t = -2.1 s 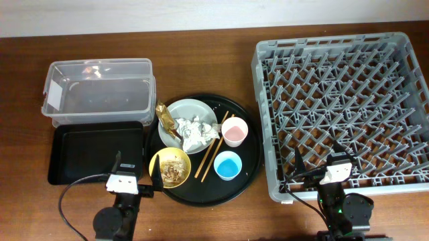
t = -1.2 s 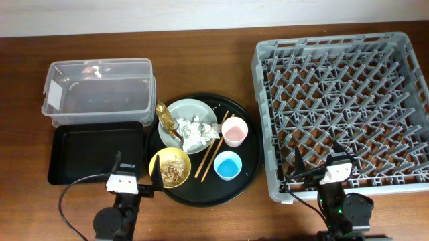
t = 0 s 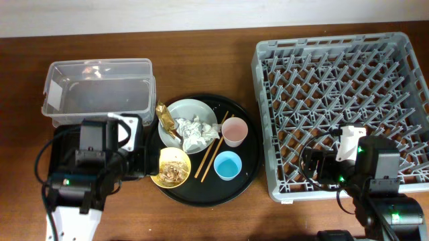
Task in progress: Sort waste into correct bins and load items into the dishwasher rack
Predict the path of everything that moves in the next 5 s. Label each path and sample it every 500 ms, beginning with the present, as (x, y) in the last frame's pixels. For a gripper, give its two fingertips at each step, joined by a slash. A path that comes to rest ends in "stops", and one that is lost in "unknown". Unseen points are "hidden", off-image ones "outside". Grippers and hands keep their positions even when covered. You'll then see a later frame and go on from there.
gold foil wrapper: (167, 120) hidden hidden (191, 109) (173, 80) (138, 70) (139, 93) (139, 93) hidden hidden (140, 90)
large crumpled white napkin: (191, 133) (193, 133) (193, 134) (193, 134) (192, 133) (192, 133) (192, 133) (187, 128) (146, 95) (137, 98) (131, 100)
small crumpled white napkin: (210, 131) (210, 131) (210, 131) (210, 131) (210, 131) (210, 131) (210, 131) (210, 131) (210, 131) (210, 131) (186, 122)
robot's left gripper: (122, 151)/(159, 153) (153, 124)/(180, 126) (164, 134)/(184, 135) (177, 138)/(177, 138) (161, 113)/(161, 113) (124, 96)/(134, 91) (180, 121)/(196, 123) (190, 136)/(190, 136) (120, 86)/(134, 83) (189, 119)/(206, 121) (207, 128)/(207, 128)

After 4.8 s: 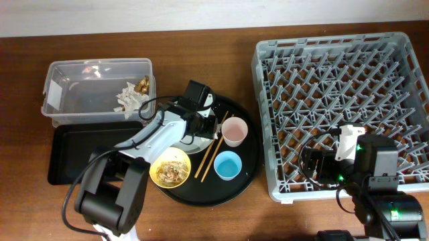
small crumpled white napkin: (210, 131) (159, 111) (127, 99) (127, 99) (127, 99) (127, 99) (127, 99) (127, 99) (127, 99) hidden hidden
yellow bowl: (170, 167) (170, 167) (170, 167) (170, 167) (165, 164) (159, 160) (147, 152) (131, 140) (124, 131) (150, 131) (176, 132)
food scraps: (172, 171) (172, 171) (172, 171) (172, 171) (167, 169) (161, 165) (147, 162) (128, 159) (113, 156) stops
robot's left gripper: (203, 127)/(216, 129) (164, 92)/(164, 92) (133, 110)/(154, 105) (185, 156)/(205, 159) (185, 162)/(201, 164) (188, 166)/(188, 166) (139, 138)/(139, 138) (114, 123)/(114, 123) (112, 121)/(112, 121) (112, 121)/(112, 121) (178, 131)/(178, 131)

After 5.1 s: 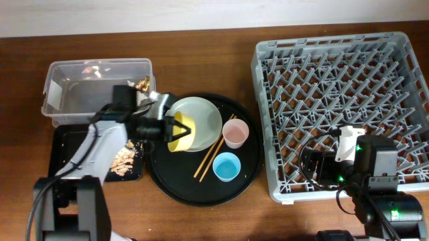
yellow bowl: (181, 132) (195, 117) (199, 110) stops
blue cup: (227, 167) (227, 167) (225, 165) (222, 160) (235, 122) (251, 120) (254, 118) (285, 114) (320, 125) (326, 136) (324, 139)
robot's left gripper: (190, 131)/(190, 131) (193, 118)/(200, 122) (205, 145)/(218, 151) (215, 167)/(215, 167) (229, 109)/(229, 109) (250, 124)/(250, 124) (249, 122)/(251, 122) (169, 130)/(178, 127) (156, 132)/(167, 130) (156, 132)/(170, 129) (217, 125)/(233, 130)
robot's right gripper: (303, 153)/(338, 155) (303, 153)/(338, 155) (303, 153)/(338, 155) (303, 153)/(338, 155) (260, 132)/(276, 126) (258, 133)/(256, 120) (258, 131)/(257, 123) (273, 122)/(285, 121) (330, 126)/(348, 130) (313, 132)/(346, 140) (313, 124)/(346, 132)

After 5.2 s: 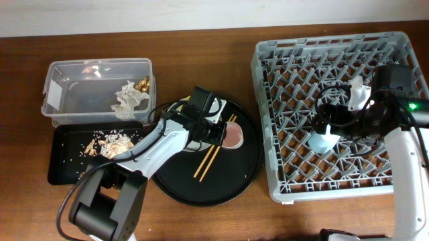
yellow bowl: (199, 110) (199, 110) (199, 110) (199, 110) (199, 110) (199, 110) (199, 110) (199, 110) (199, 110) (204, 115) (321, 45)
pink cup: (231, 135) (218, 104) (231, 113) (231, 114) (273, 104) (330, 92) (324, 98) (317, 103) stops
robot's left gripper: (222, 134)/(226, 135) (208, 104)/(208, 104) (224, 114)/(224, 114) (225, 115)/(225, 115) (205, 122)/(216, 119) (159, 129)/(177, 126) (159, 129)/(177, 126) (119, 154)/(146, 144) (110, 159)/(140, 145) stops
robot's right gripper: (313, 124)/(346, 132) (292, 121)/(318, 124) (228, 132)/(231, 119) (233, 124)/(234, 115) (251, 125)/(260, 120) (329, 91)/(347, 94) (312, 100)/(339, 106) (268, 89)/(297, 86) (206, 110)/(225, 106) (218, 115)/(218, 115) (342, 35)/(343, 35)

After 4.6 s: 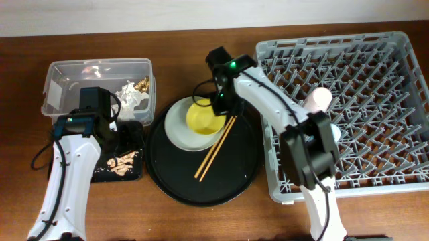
yellow bowl: (206, 116) (350, 27) (337, 59) (329, 59) hidden hidden (308, 75) stops
wooden chopstick: (215, 146) (219, 148) (219, 148) (219, 148) (219, 148) (219, 148) (219, 148) (219, 148) (219, 148) (224, 149) (227, 151)
wooden chopstick: (219, 149) (223, 152) (223, 152) (223, 152) (223, 152) (223, 152) (225, 153) (229, 156) (233, 158) (264, 140) (285, 132)
robot's right gripper: (225, 111)/(226, 111) (359, 38)/(359, 38) (344, 61)/(344, 61) (343, 58)/(343, 58) (311, 75)/(319, 74) (249, 104)/(281, 105) (217, 160)/(242, 161) (218, 156)/(241, 158) (230, 161)/(239, 161) (240, 150)/(240, 150) (284, 131)/(285, 131)

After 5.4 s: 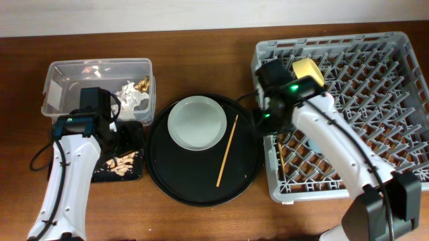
wooden chopstick: (227, 151) (227, 151) (236, 144) (261, 134) (279, 135) stops
pale grey plate: (197, 123) (197, 123) (197, 123) (196, 124) (196, 124) (198, 131) (238, 109) (278, 80) (279, 80) stops
robot's left gripper: (107, 160)/(140, 145) (107, 160)/(140, 145) (107, 160)/(140, 145) (107, 160)/(140, 145) (107, 161)/(140, 146) (107, 161)/(140, 146) (107, 161)/(140, 145) (107, 160)/(140, 145) (109, 158)/(141, 143) (118, 156)/(153, 152) (106, 167)/(145, 166)
robot's right gripper: (260, 129)/(274, 127) (221, 159)/(236, 157) (228, 161)/(228, 161) (277, 131)/(277, 131) (264, 113)/(281, 111) (217, 132)/(234, 129) (255, 113)/(255, 113) (320, 88)/(320, 88) (277, 104)/(296, 105) (294, 137)/(314, 136) (291, 158)/(325, 155)

